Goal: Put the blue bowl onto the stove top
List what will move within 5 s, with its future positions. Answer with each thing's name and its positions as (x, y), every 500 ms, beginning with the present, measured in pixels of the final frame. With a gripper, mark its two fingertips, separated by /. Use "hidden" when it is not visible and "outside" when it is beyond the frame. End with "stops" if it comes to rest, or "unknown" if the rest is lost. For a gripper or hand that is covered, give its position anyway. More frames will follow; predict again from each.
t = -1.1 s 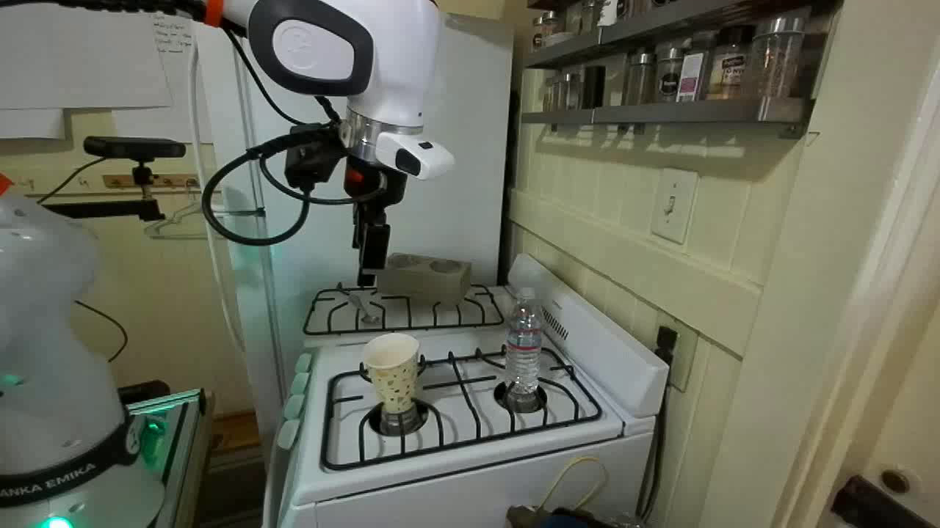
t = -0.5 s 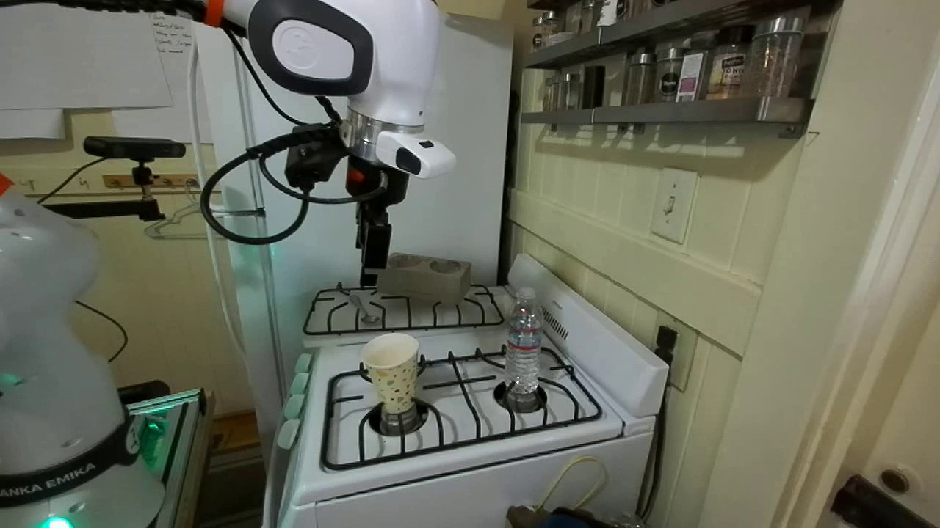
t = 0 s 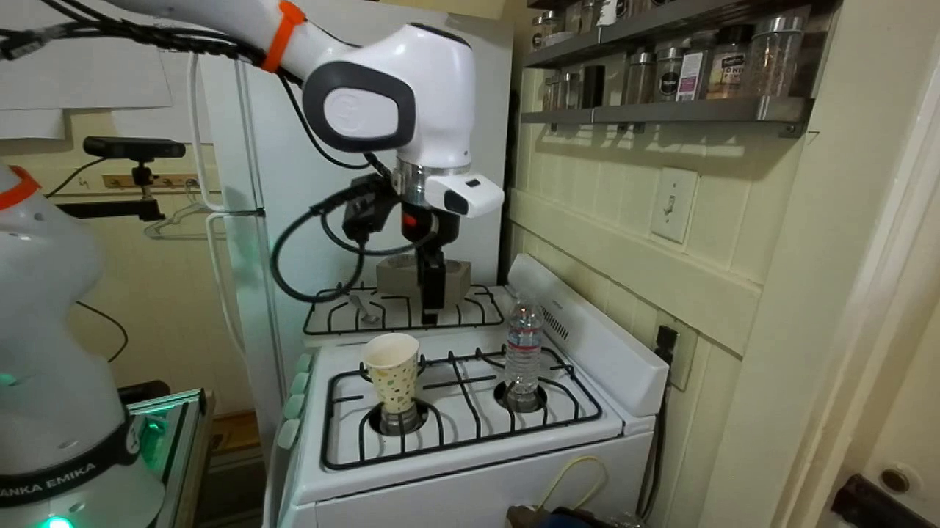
gripper: (428, 324)/(423, 290) (511, 408)/(498, 363) (568, 463)/(557, 415) (588, 485)/(577, 434) (583, 520)/(564, 463) outside/(580, 501) outside/(591, 512) outside/(583, 522) outside outside outside

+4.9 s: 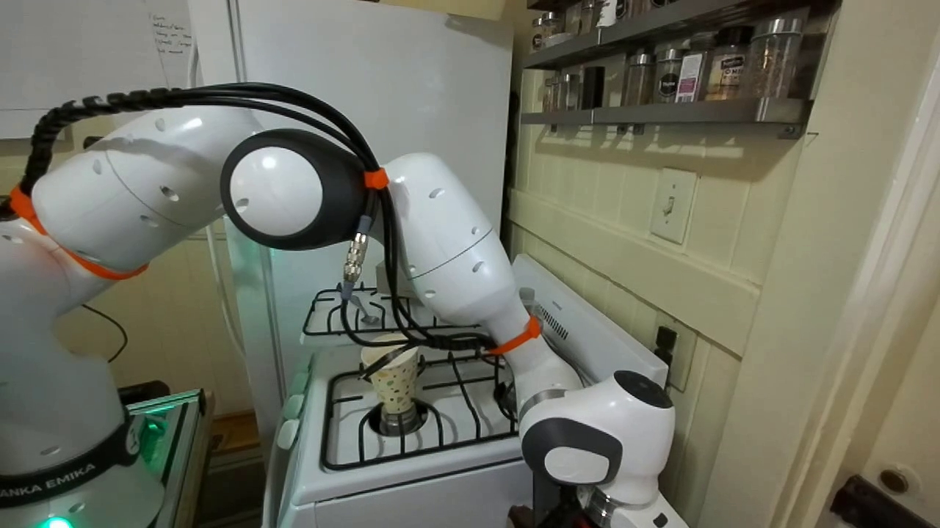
blue bowl: hidden hidden hidden hidden (535, 400) (482, 337) (464, 332) (448, 330) (452, 348) (448, 361) (456, 367)
gripper: outside outside outside outside/(586, 524) (544, 458)/(543, 454) (491, 376)/(490, 373) (454, 353)/(452, 351) (468, 362)/(466, 360) (479, 377)/(477, 375) (468, 390)/(466, 388) (475, 394)/(474, 392)

